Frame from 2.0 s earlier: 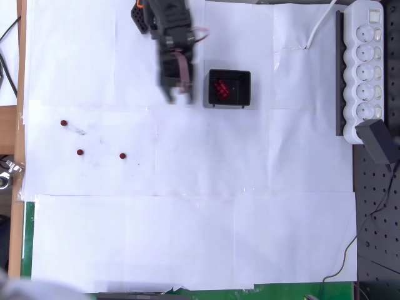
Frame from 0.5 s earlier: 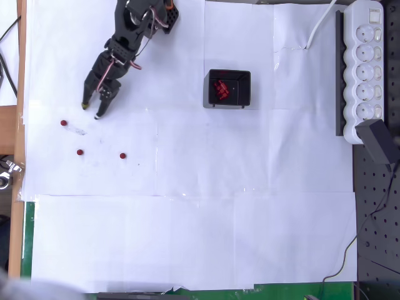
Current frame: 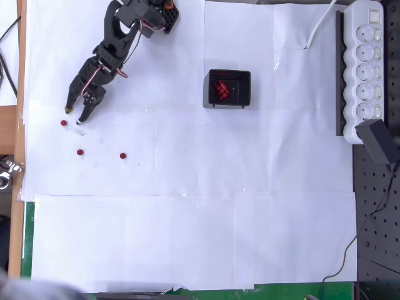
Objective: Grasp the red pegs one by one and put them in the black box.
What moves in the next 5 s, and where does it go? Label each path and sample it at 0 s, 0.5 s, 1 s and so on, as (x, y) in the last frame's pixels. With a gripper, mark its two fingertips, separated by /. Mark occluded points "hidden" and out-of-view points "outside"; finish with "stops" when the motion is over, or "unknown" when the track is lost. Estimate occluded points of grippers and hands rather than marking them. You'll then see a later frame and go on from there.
red peg: (64, 123) (64, 123) (64, 123) (64, 123) (62, 122) (62, 119) hidden (224, 96) stops
black robot gripper: (68, 111)/(78, 123) (62, 115)/(73, 127) (60, 117)/(70, 128) (59, 118)/(68, 127) (59, 118)/(66, 124) (64, 115)/(70, 121) (134, 95)/(142, 97) (198, 95)/(207, 95) (206, 99)/(219, 98) (183, 105)/(201, 105) (122, 122)/(139, 127)

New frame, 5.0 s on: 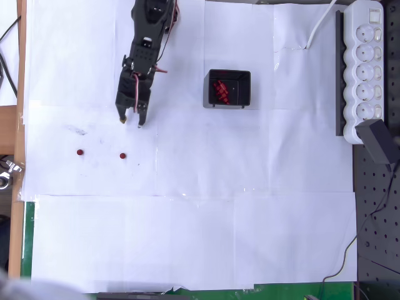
red peg: (123, 156) (123, 156) (123, 156) (123, 156) (124, 156) (125, 157) (124, 156) (127, 141) (219, 88) (223, 96) (216, 97)
black robot gripper: (123, 121)/(140, 126) (115, 136)/(131, 141) (111, 149)/(128, 154) (116, 152)/(133, 157) (120, 154)/(136, 159) (120, 155)/(134, 159) (119, 154)/(130, 157) (123, 139)/(131, 141) (214, 87)/(224, 87) (217, 94)/(227, 95) (214, 92)/(231, 94)

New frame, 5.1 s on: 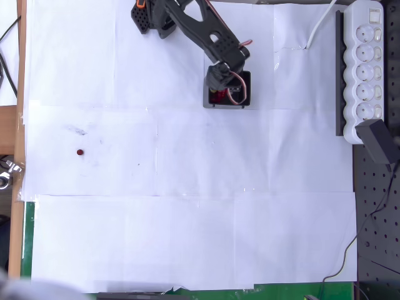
red peg: (80, 152) (80, 152) (80, 152) (80, 152) (80, 152) (80, 152) (80, 152) (82, 154) (110, 129) (190, 92) (220, 91)
black robot gripper: (213, 91)/(232, 94) (146, 108)/(162, 113) (98, 123)/(111, 130) (86, 132)/(99, 140) (78, 141)/(91, 149) (74, 147)/(87, 155) (73, 149)/(86, 157) (77, 152)/(86, 156) (107, 127)/(115, 131) (186, 91)/(195, 91) (214, 90)/(225, 90)

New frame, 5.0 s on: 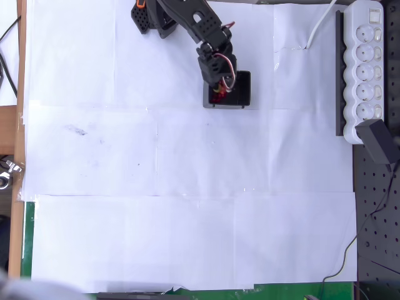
black robot gripper: (216, 90)/(227, 90) (216, 89)/(231, 88) (205, 97)/(222, 97) (158, 84)/(165, 86) (150, 74)/(155, 76) (151, 70)/(156, 72) stops

